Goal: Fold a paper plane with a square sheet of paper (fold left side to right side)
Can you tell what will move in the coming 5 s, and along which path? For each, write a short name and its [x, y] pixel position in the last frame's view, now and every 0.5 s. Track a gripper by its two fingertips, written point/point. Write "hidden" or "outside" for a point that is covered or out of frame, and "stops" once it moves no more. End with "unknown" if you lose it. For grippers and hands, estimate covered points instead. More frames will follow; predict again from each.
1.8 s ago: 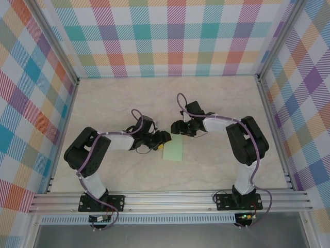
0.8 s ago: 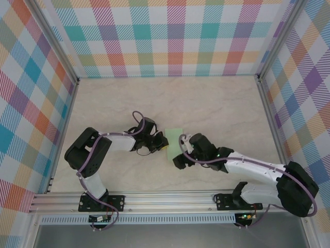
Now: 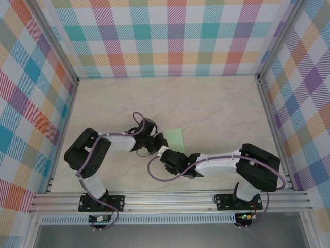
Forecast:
robot's left gripper: [168, 147]/[168, 147] [163, 146]/[167, 144] [164, 138]/[167, 137] [174, 138]/[176, 138] [174, 139]/[176, 138] [175, 138]/[176, 138] [175, 139]/[176, 138] [175, 138]/[176, 138] [175, 138]/[176, 138] [175, 138]/[177, 138] [167, 128]/[171, 127]
robot's right gripper: [169, 162]/[173, 157] [170, 161]/[170, 161] [169, 161]/[169, 161] [170, 161]/[170, 161] [175, 156]/[175, 156] [179, 156]/[179, 156] stops

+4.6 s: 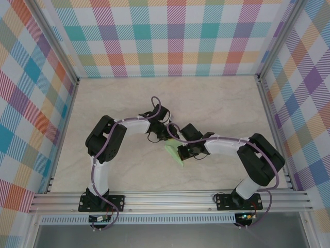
robot's left gripper: [175, 138]/[177, 138] [164, 127]/[169, 125] [167, 142]/[168, 142] [173, 148]/[173, 148] [171, 150]/[172, 150] stops
robot's right gripper: [180, 154]/[180, 154] [180, 154]/[180, 154] [178, 154]/[178, 154] [178, 154]/[178, 154] [178, 154]/[178, 154] [179, 153]/[183, 152] [176, 152]/[180, 152] [172, 161]/[176, 161] [173, 162]/[176, 162] [173, 163]/[176, 163] [173, 166]/[176, 166]

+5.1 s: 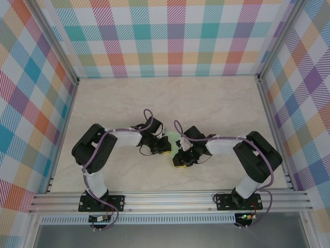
robot's left gripper: [170, 151]/[171, 151] [170, 151]/[171, 151] [169, 149]/[170, 148] [174, 155]/[175, 155] [174, 156]/[174, 155] [174, 156]/[175, 155] [174, 155]/[174, 155] [164, 149]/[164, 149] [160, 140]/[161, 140] [169, 149]/[170, 149] [169, 149]/[169, 149]
robot's right gripper: [173, 166]/[176, 166] [174, 166]/[177, 166] [176, 166]/[176, 166] [176, 166]/[176, 166] [176, 166]/[176, 166] [178, 162]/[178, 162] [178, 164]/[178, 164] [179, 165]/[179, 165] [179, 165]/[179, 165] [179, 165]/[179, 165] [182, 164]/[182, 164]

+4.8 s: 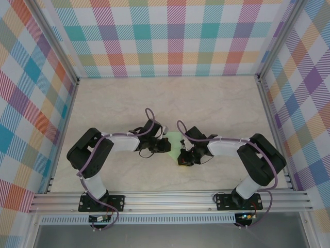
robot's left gripper: [170, 149]/[170, 149] [169, 149]/[169, 149] [169, 150]/[170, 150] [169, 150]/[169, 149] [168, 147]/[171, 147] [159, 141]/[168, 139] [162, 147]/[171, 144] [166, 146]/[171, 143] [169, 143]/[173, 140] [170, 140]/[174, 138] [166, 140]/[173, 135]
robot's right gripper: [179, 165]/[179, 165] [176, 158]/[176, 158] [172, 159]/[172, 159] [182, 167]/[182, 167] [188, 166]/[191, 166] [180, 149]/[188, 149] [179, 148]/[186, 147] [181, 145]/[191, 143] [175, 162]/[182, 158] [176, 158]/[180, 156] [177, 159]/[179, 159]

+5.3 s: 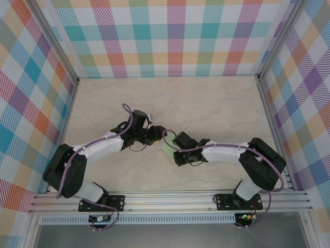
robot's left gripper: [161, 138]/[167, 135] [169, 148]/[173, 146] stops
robot's right gripper: [177, 159]/[179, 159] [177, 159]/[179, 159] [177, 159]/[179, 159] [176, 159]/[179, 158] [181, 151]/[186, 152] [177, 154]/[181, 154] [174, 156]/[177, 156] [176, 156]/[176, 156] stops

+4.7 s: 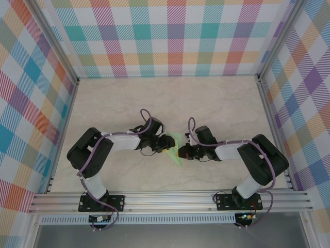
robot's right gripper: [177, 155]/[177, 155] [177, 155]/[177, 155] [177, 156]/[177, 156] [177, 156]/[177, 156] [177, 155]/[178, 156] [176, 154]/[179, 155] [184, 145]/[187, 147] [178, 144]/[181, 145] [177, 144]/[178, 145] [181, 145]/[181, 145] [181, 145]/[181, 145]

